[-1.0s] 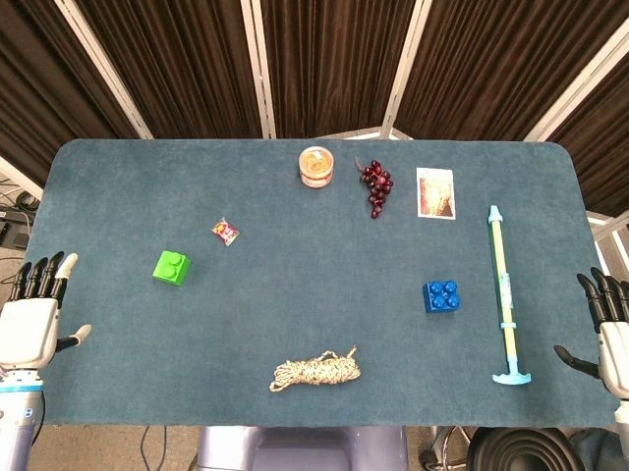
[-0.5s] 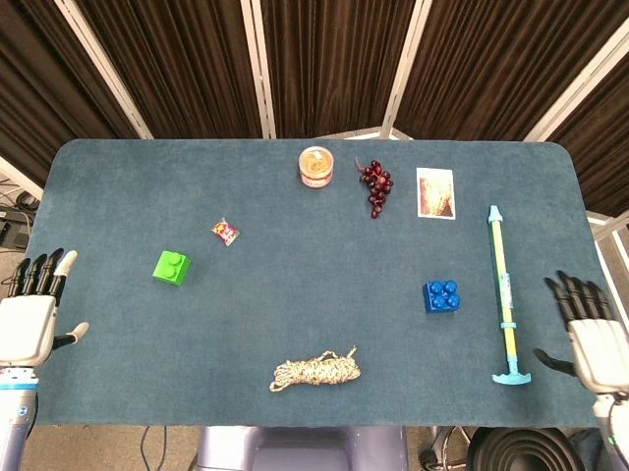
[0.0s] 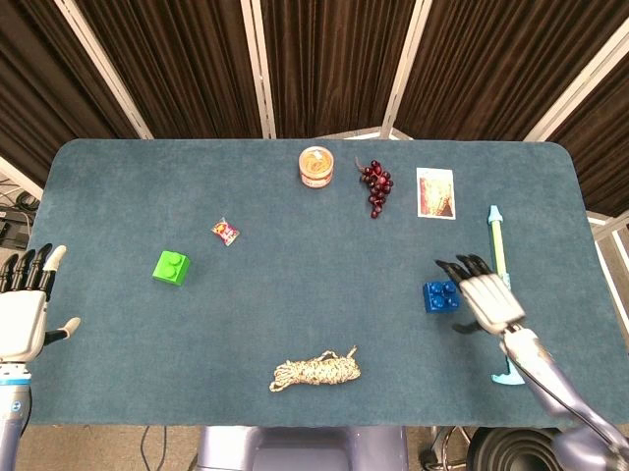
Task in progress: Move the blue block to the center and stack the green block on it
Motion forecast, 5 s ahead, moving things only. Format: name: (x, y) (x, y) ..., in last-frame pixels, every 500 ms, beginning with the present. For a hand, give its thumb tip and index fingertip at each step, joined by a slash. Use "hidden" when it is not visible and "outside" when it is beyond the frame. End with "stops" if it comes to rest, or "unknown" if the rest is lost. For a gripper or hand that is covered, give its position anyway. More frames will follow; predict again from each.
blue block: (441, 296) (441, 296) (440, 296) (379, 290) (314, 302) hidden (295, 287) stops
left robot hand: (78, 320)/(64, 247) (75, 315)/(60, 242) (77, 315)/(62, 242) (72, 310)/(55, 236) (60, 310)/(39, 236) (53, 312)/(31, 239) (60, 313)/(41, 240) (76, 315)/(64, 242) (119, 301)/(125, 232) (146, 284)/(168, 226) (164, 286)/(187, 235)
right robot hand: (453, 327)/(436, 261) (435, 316)/(414, 258) (445, 314)/(433, 275) (391, 306)/(368, 273) (314, 314)/(285, 296) (293, 303)/(268, 295) (311, 297)/(277, 270) (442, 287)/(413, 231) (501, 339)/(506, 269) (525, 340)/(538, 271) (521, 341)/(534, 272)

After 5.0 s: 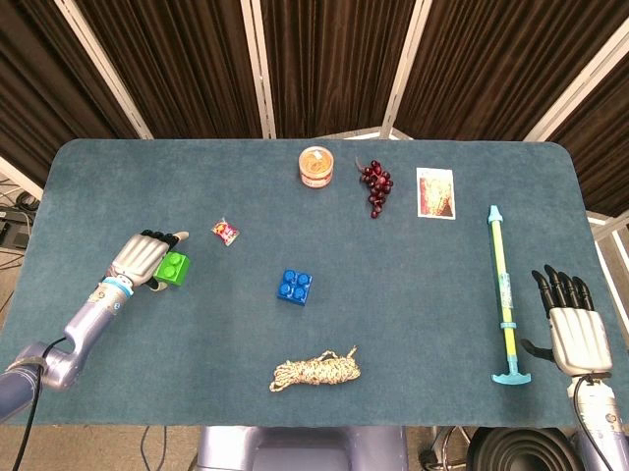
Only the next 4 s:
green block: (171, 268) (180, 266) (244, 271) (290, 284) (296, 285) stops
left robot hand: (164, 286)/(187, 235) (177, 284)/(188, 246) (238, 289)/(254, 250) (283, 302)/(304, 264) (289, 303)/(311, 264) (289, 301)/(311, 263) (290, 302)/(314, 260) (283, 299)/(318, 241) (262, 281)/(294, 220)
right robot hand: (521, 341)/(534, 272) (519, 341)/(531, 272) (519, 341)/(531, 271) (526, 339)/(541, 268) (529, 337)/(545, 266) stops

